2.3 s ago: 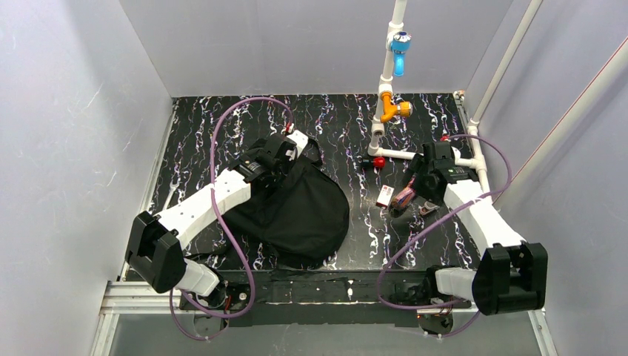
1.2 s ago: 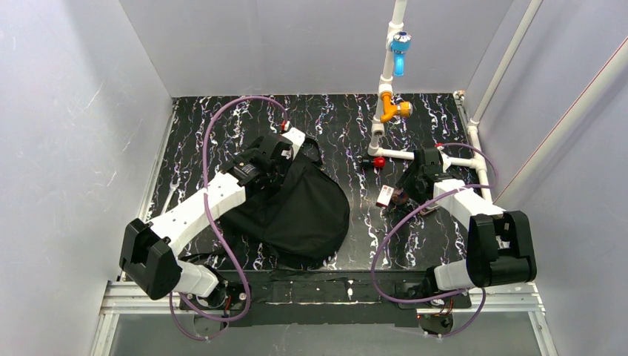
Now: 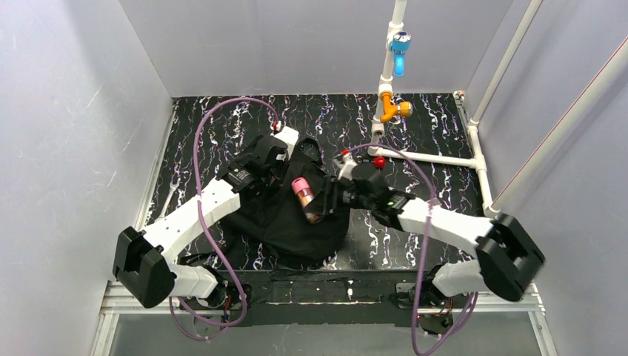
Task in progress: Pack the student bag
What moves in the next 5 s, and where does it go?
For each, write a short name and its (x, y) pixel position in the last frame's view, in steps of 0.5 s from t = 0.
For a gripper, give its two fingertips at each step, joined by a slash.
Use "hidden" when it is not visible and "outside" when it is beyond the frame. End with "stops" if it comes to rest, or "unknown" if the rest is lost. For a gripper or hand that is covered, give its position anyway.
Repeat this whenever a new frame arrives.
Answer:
pink-capped colorful tube: (306, 200) (285, 194) (282, 191) hidden hidden hidden hidden hidden hidden hidden hidden
right gripper: (306, 208)/(312, 198) (279, 200)/(287, 191) (275, 194)/(282, 186) (271, 194)/(276, 185) (270, 192)/(272, 182) (270, 187)/(272, 177) (293, 190)/(297, 184) (344, 196)/(350, 196) (394, 201)/(404, 209) (424, 205)/(434, 215) (420, 204)/(428, 212)

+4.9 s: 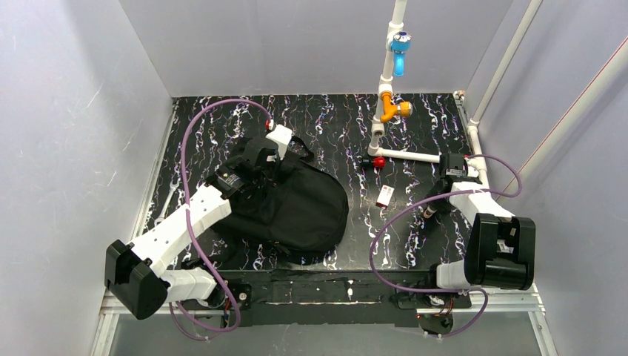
small pink stapler: (431, 209) (405, 203) (332, 196) (279, 192) hidden hidden hidden hidden hidden hidden hidden
right gripper: (425, 206)/(434, 213) (400, 199)/(407, 206) (329, 197)/(332, 193) (278, 195)/(280, 185) (266, 188)/(268, 179) (267, 184)/(268, 174) (270, 185)/(271, 172) (349, 181)/(352, 166) (378, 190)/(389, 195) (377, 196)/(391, 201) (373, 200)/(389, 204)

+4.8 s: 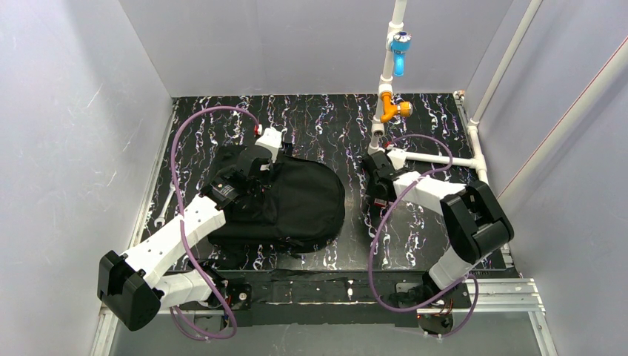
small white and red box: (383, 197) (380, 201) (318, 197) (263, 192) (266, 192) (270, 192) (270, 192) (268, 191) hidden hidden hidden
right gripper: (373, 199)/(389, 202) (372, 201)/(386, 206) (314, 196)/(321, 194) (263, 191)/(264, 181) (266, 188)/(267, 178) (276, 190)/(275, 176) (280, 194)/(280, 181) (270, 193)/(271, 184) (266, 188)/(267, 179) stops

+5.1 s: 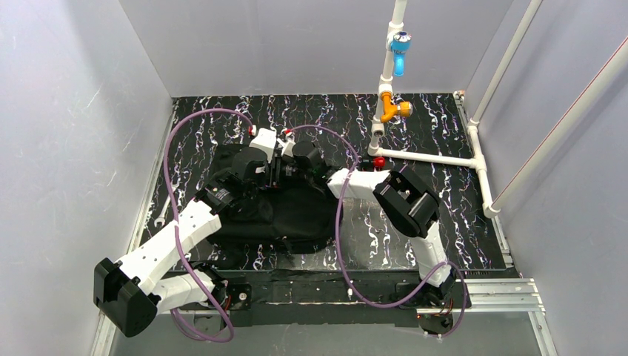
red and black stamp: (373, 162) (373, 162) hidden (373, 162) (373, 162) (373, 162) (373, 163) (377, 163) (382, 170) (371, 194) (330, 194)
right gripper: (263, 185)/(264, 176) (270, 184)/(271, 175) (337, 202)/(339, 180) (373, 185)/(385, 168) (374, 175)/(384, 160) (370, 171)/(376, 157) (368, 169)/(373, 158) (369, 169)/(373, 160) (370, 178)/(375, 169) (361, 205)/(365, 198) (326, 204)/(330, 197)

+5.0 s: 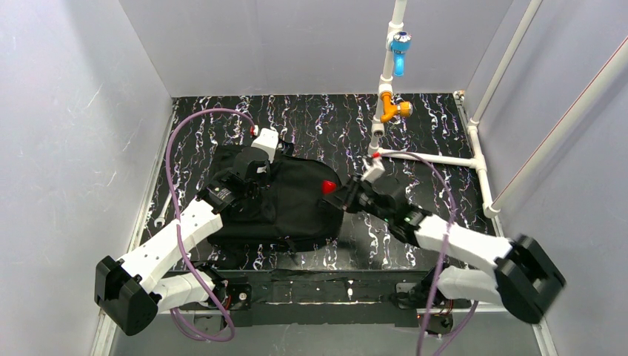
red and black stamp: (327, 193) hidden (271, 183) (265, 191) (258, 199) (258, 200) (259, 197) hidden hidden hidden hidden
left gripper: (261, 183)/(266, 179) (261, 183)/(266, 179) (259, 184)/(264, 180) (252, 193)/(256, 189) (244, 203)/(248, 198) (244, 203)/(248, 198) (246, 200)/(250, 195) (258, 201)/(266, 194) (257, 225)/(266, 218) (258, 231)/(266, 225) (262, 226)/(269, 221)
right gripper: (323, 203)/(327, 196) (271, 183)/(273, 175) (264, 185)/(266, 175) (270, 194)/(269, 179) (276, 203)/(273, 184) (264, 222)/(261, 204) (271, 222)/(269, 207) (281, 222)/(280, 213) stops

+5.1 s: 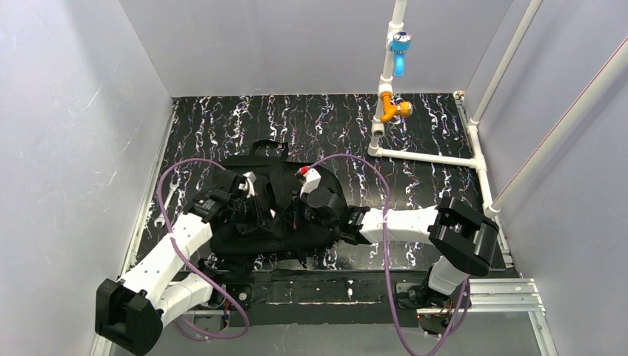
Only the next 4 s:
left gripper: (263, 225)/(269, 220) (266, 221)/(271, 216) (269, 216)/(273, 212) (270, 213)/(274, 210) (270, 212)/(274, 209) (268, 213)/(272, 209) (269, 196)/(273, 192) (267, 187)/(271, 184) (274, 194)/(280, 191)
right gripper: (282, 221)/(283, 213) (278, 227)/(279, 219) (273, 234)/(275, 226) (269, 237)/(271, 230) (268, 238)/(271, 230) (276, 231)/(278, 222) (275, 226)/(278, 219) (277, 238)/(280, 230) (281, 241)/(283, 233)

